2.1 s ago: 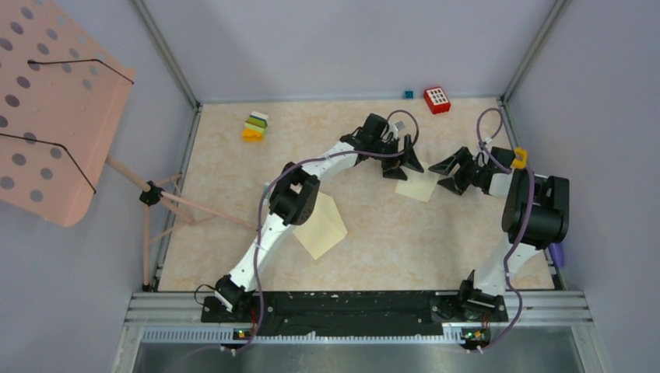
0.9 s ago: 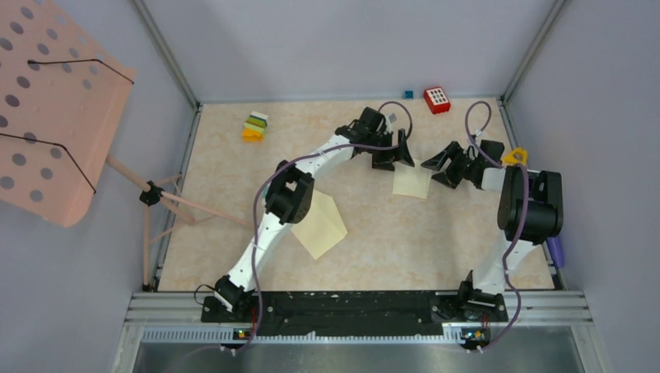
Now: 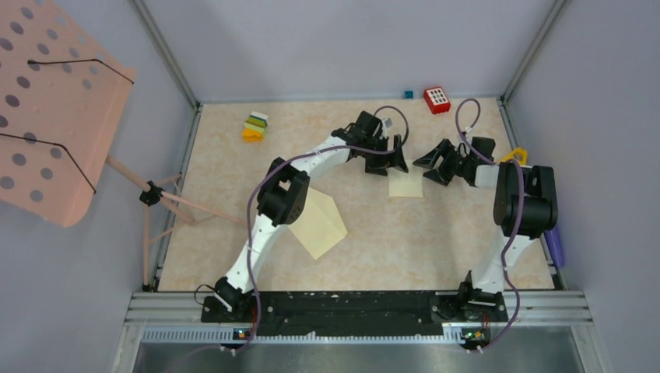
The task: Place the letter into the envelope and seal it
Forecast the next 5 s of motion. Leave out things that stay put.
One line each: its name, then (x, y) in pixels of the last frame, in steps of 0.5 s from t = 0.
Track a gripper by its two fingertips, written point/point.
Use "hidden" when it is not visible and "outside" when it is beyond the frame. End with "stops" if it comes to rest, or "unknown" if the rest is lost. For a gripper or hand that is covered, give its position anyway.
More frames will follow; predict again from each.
robot's left gripper: (386, 175)/(406, 172) (386, 176)/(406, 172) (386, 177)/(406, 173) (387, 180)/(406, 175) (386, 180)/(406, 175) (386, 180)/(405, 175) (386, 180)/(405, 174) (386, 180)/(405, 174) (386, 180)/(404, 174) (376, 181)/(393, 173) (380, 183)/(391, 173)
robot's right gripper: (413, 164)/(423, 175) (408, 168)/(417, 178) (407, 170)/(415, 180) (406, 168)/(411, 178) (405, 178)/(409, 185) (405, 177)/(407, 183) (406, 178)/(412, 186) (406, 176)/(410, 182) (405, 178)/(405, 179) (402, 176)/(402, 176) (402, 171)/(402, 171)

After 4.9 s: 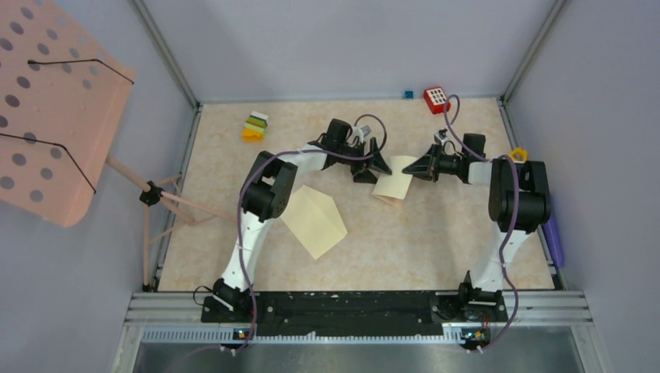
folded cream letter: (395, 177) (395, 177) (394, 177) (394, 164) (392, 153) (390, 150) (390, 153) (391, 156) (389, 152) (389, 161) (391, 177)
robot's left gripper: (379, 182)/(391, 172) (386, 180)/(390, 175) (389, 175)/(389, 175) (386, 163)/(386, 163) (388, 153)/(388, 153) (383, 148)/(383, 148) (382, 150)/(382, 150) (384, 153)/(384, 153) (364, 145)/(373, 147) (342, 139)/(357, 140) (357, 124)/(377, 127)
robot's right gripper: (402, 171)/(402, 171) (402, 172)/(402, 172) (403, 169)/(406, 175) (412, 169)/(419, 175) (399, 165)/(403, 166) (409, 176)/(413, 166) (401, 167)/(401, 162) (390, 157)/(390, 157) (387, 145)/(387, 145) (390, 175)/(390, 175) (390, 177)/(391, 174)

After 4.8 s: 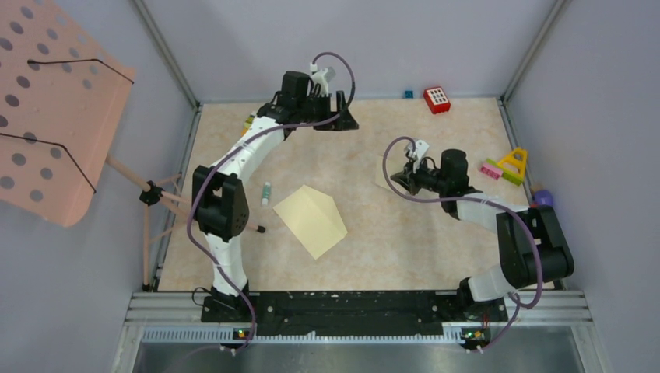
folded cream letter: (390, 175) (393, 180) (392, 182) (391, 174) (388, 170) (387, 174) (382, 173) (381, 167) (382, 161) (381, 156) (381, 154)
robot's left gripper: (340, 126)/(358, 126) (363, 139)/(383, 142) (364, 154)/(381, 156) (359, 148)/(366, 155) (370, 159)/(372, 175) (375, 176)/(376, 190) (377, 180)/(377, 181) (377, 175)/(377, 175) (374, 164)/(374, 164) (374, 160)/(374, 160) (375, 158)/(375, 158)
robot's right gripper: (390, 177)/(391, 176) (389, 176)/(391, 174) (390, 182)/(391, 181) (395, 172)/(396, 171) (390, 169)/(390, 169) (389, 173)/(389, 172) (385, 176)/(385, 176) (396, 166)/(401, 159) (411, 154)/(427, 149) (400, 157)/(417, 152) (396, 159)/(414, 153)

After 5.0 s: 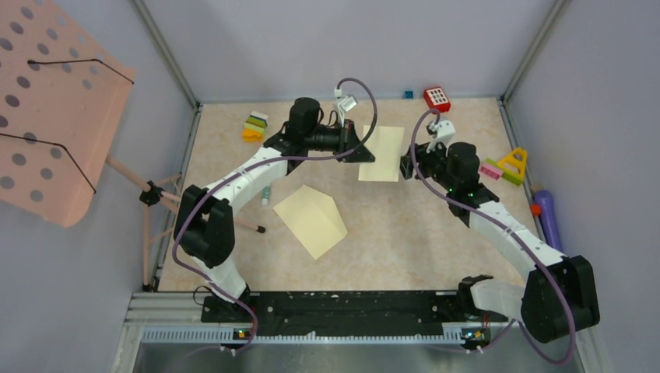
folded cream letter: (381, 154) (380, 154) (379, 156) (378, 156) (378, 157) (380, 155) (391, 148) (402, 140) (410, 135) stops
robot's left gripper: (375, 158)/(375, 158) (374, 157)/(374, 157) (373, 159)/(373, 159) (371, 158)/(371, 158) (372, 161)/(372, 161) (372, 161)/(372, 161) (364, 158)/(369, 167) (317, 156)/(334, 170) (283, 178)/(295, 203) (279, 195)/(281, 223) (284, 200)/(282, 228)
robot's right gripper: (396, 158)/(414, 153) (394, 159)/(412, 152) (416, 146)/(431, 141) (391, 168)/(394, 156) (385, 170)/(386, 160) (384, 164)/(384, 162) (382, 164)/(382, 164) (403, 145)/(403, 145) (413, 142)/(413, 142) stops

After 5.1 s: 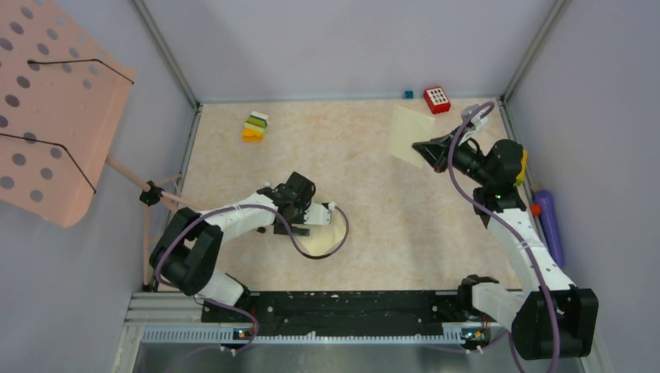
folded cream letter: (411, 136) (412, 136) (411, 137) (411, 138) (411, 138) (412, 137) (413, 137) (414, 137) (413, 137) (409, 141) (391, 163)
cream envelope: (317, 223) (329, 218) (335, 216) (336, 216) (340, 215) (350, 210) stops
robot's left gripper: (285, 197)/(283, 225) (301, 180)/(300, 207) (306, 181)/(309, 209) (303, 201)/(306, 228) (315, 205)/(318, 232) (325, 203)/(328, 229) (325, 193)/(329, 220) (314, 168)/(321, 193) (321, 163)/(329, 189) (300, 154)/(320, 172) (325, 187)/(341, 188)
robot's right gripper: (414, 143)/(414, 142) (415, 143)/(415, 142) (415, 143)/(415, 143) (414, 144)/(415, 143) (414, 145)/(414, 144) (414, 145)/(414, 144) (416, 144)/(417, 143) (416, 144)/(417, 143) (416, 144)/(417, 144) (415, 144)/(415, 144) (395, 167)/(395, 167)

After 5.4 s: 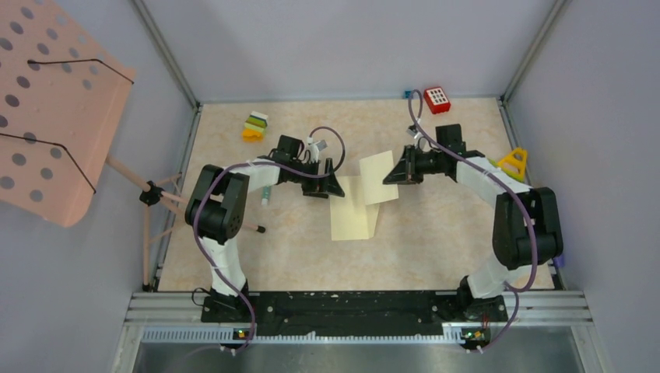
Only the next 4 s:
folded cream letter: (378, 178) (373, 190) (375, 195) (378, 200) (386, 202) (387, 204) (389, 204) (386, 202) (381, 199)
robot's right gripper: (383, 182)/(383, 182) (378, 192)/(378, 193) (380, 197)/(380, 197) (384, 202)/(385, 202) (391, 203)/(391, 203) (395, 207)/(396, 207) (397, 207)/(397, 207) (394, 206)/(394, 206) (386, 201)/(386, 201)

